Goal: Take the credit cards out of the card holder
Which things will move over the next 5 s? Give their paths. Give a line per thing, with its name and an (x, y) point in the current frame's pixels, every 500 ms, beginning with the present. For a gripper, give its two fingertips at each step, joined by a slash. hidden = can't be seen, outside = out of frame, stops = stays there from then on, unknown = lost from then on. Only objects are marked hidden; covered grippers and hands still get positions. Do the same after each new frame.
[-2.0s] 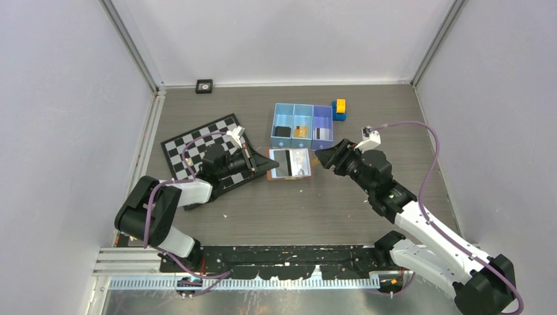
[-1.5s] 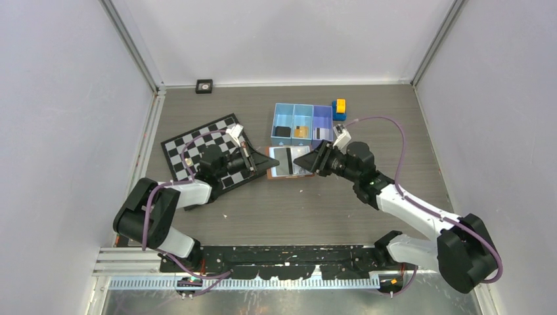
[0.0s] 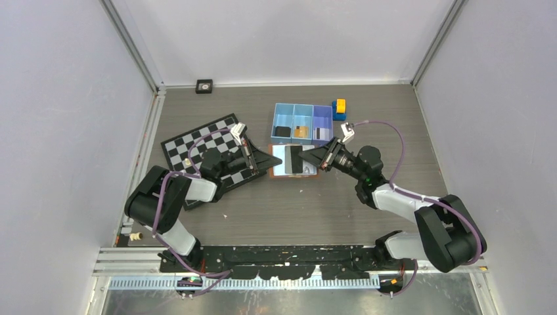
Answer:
brown card holder: (292, 161) (292, 160) (286, 160) (281, 164) (271, 163) (260, 161) (250, 159) (251, 161) (256, 160) (264, 159) (269, 160)
first black card: (294, 159) (295, 159) (306, 154) (309, 135) (303, 131) (293, 131) (283, 131) stops
white patterned card: (305, 161) (304, 160) (296, 160) (290, 164) (280, 162) (269, 159) (258, 156) (260, 158) (265, 157) (273, 157) (279, 157)
robot's left gripper: (282, 161)/(282, 160) (280, 160)/(280, 159) (276, 159)/(276, 159) (272, 164)/(272, 163) (259, 161)/(260, 161) (244, 159)/(245, 159) (243, 160)/(244, 160) (245, 164)/(246, 163) (249, 163)/(250, 163) (259, 160)/(259, 160) (264, 163)/(265, 163)
robot's right gripper: (300, 153)/(300, 153) (301, 153)/(301, 153) (313, 149)/(313, 149) (321, 130)/(321, 130) (300, 127)/(300, 127) (289, 121)/(289, 121) (286, 122)/(289, 124) (295, 119)/(305, 126) (302, 154)/(315, 161) (294, 154)/(304, 160) (290, 155)/(298, 160)

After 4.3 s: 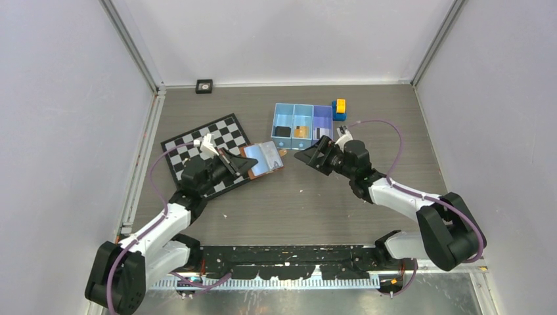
brown card holder: (263, 159) (268, 160) (273, 161) (277, 160) (277, 160) (282, 161) (288, 162) (291, 162) (294, 157) stops
white patterned card: (272, 157) (277, 157) (283, 157) (288, 157) (289, 157) (293, 158) (298, 160) (301, 159) (304, 156) stops
robot's left gripper: (255, 161)/(256, 160) (263, 162)/(264, 162) (267, 165)/(267, 165) (267, 163)/(267, 163) (266, 162)/(266, 163) (255, 164)/(260, 162) (240, 161)/(249, 156) (268, 158)/(271, 156) (286, 166)/(289, 165) (291, 167)/(294, 166) (292, 165)/(294, 164)
robot's right gripper: (296, 155)/(307, 162) (290, 155)/(298, 160) (292, 153)/(298, 157) (290, 153)/(295, 158) (289, 153)/(290, 154) (291, 156)/(292, 156) (299, 160)/(300, 160) (300, 159)/(301, 160) (304, 155)/(305, 156) stops

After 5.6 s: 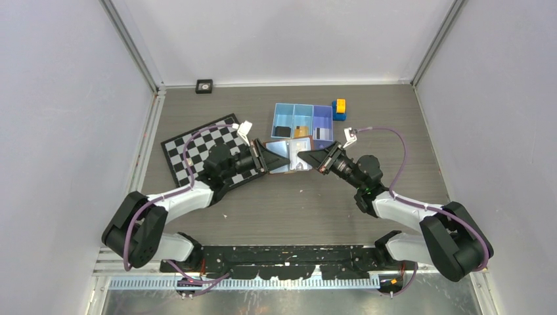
brown card holder: (289, 155) (288, 156) (287, 156) (286, 156) (284, 160) (286, 157) (288, 156) (289, 156) (289, 156) (304, 153) (334, 147)
white patterned card: (299, 154) (297, 154) (295, 153) (294, 153) (291, 156) (291, 155) (290, 154) (290, 154) (289, 155) (287, 154) (288, 147)
second black card: hidden hidden hidden hidden hidden hidden hidden hidden hidden (307, 151) (336, 146)
robot's left gripper: (287, 160)/(289, 159) (289, 160)/(290, 159) (288, 158)/(288, 158) (287, 160)/(288, 159) (286, 163)/(286, 163) (284, 159)/(284, 159) (283, 159)/(283, 159) (282, 158)/(283, 155) (283, 158)/(283, 158) (281, 156)/(281, 156) (281, 151)/(281, 151)
robot's right gripper: (298, 154)/(299, 154) (297, 154)/(297, 154) (293, 149)/(294, 149) (292, 151)/(292, 151) (290, 155)/(291, 155) (294, 157)/(295, 158) (297, 157)/(298, 157) (296, 157)/(296, 158) (298, 157)/(298, 157) (312, 154)/(312, 154) (339, 151)/(340, 152)

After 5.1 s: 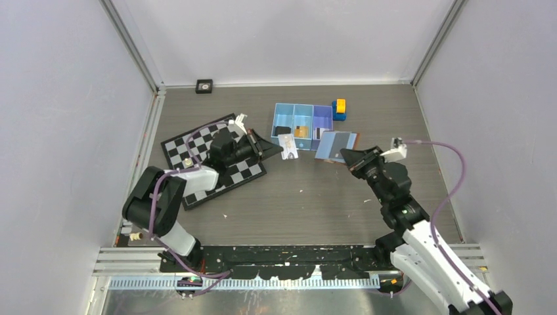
brown card holder: (337, 146) (349, 146) (361, 145) (341, 147) (309, 150) (303, 148) (297, 149) (293, 150) stops
white patterned card: (288, 146) (304, 138) (319, 131) stops
second black card: (339, 145) (351, 145) (364, 144) (344, 146) (315, 149) (308, 147) (304, 148) (301, 149) (298, 150) stops
robot's left gripper: (282, 149)/(283, 148) (311, 133)/(312, 132) (318, 127)/(320, 126) (304, 132)/(317, 126) (278, 163)/(294, 159) (287, 160)/(295, 159) (288, 154)/(288, 154) (283, 153)/(284, 153) (283, 155)/(284, 155) stops
robot's right gripper: (343, 150)/(344, 151) (364, 150)/(366, 151) (365, 151)/(367, 152) (347, 151)/(348, 152) (320, 153)/(320, 153) (314, 150)/(315, 150) (310, 153)/(310, 153) (312, 155)/(313, 155) (306, 156)/(306, 156) (299, 160)/(300, 160) (298, 163)/(305, 165)

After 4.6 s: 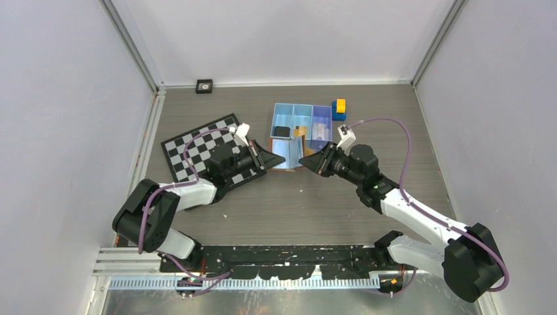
brown card holder: (288, 153) (292, 153) (296, 152) (300, 151) (300, 152) (299, 153) (296, 152) (295, 153) (295, 154) (296, 154) (299, 156)
robot's right gripper: (300, 160)/(302, 161) (297, 163)/(306, 165) (302, 164)/(307, 165) (309, 161)/(310, 161) (308, 162)/(309, 162) (307, 162)/(308, 162) (305, 161)/(306, 161) (310, 158)/(313, 159) (324, 152)/(327, 152) (310, 156)/(314, 156) (295, 161)/(298, 162)

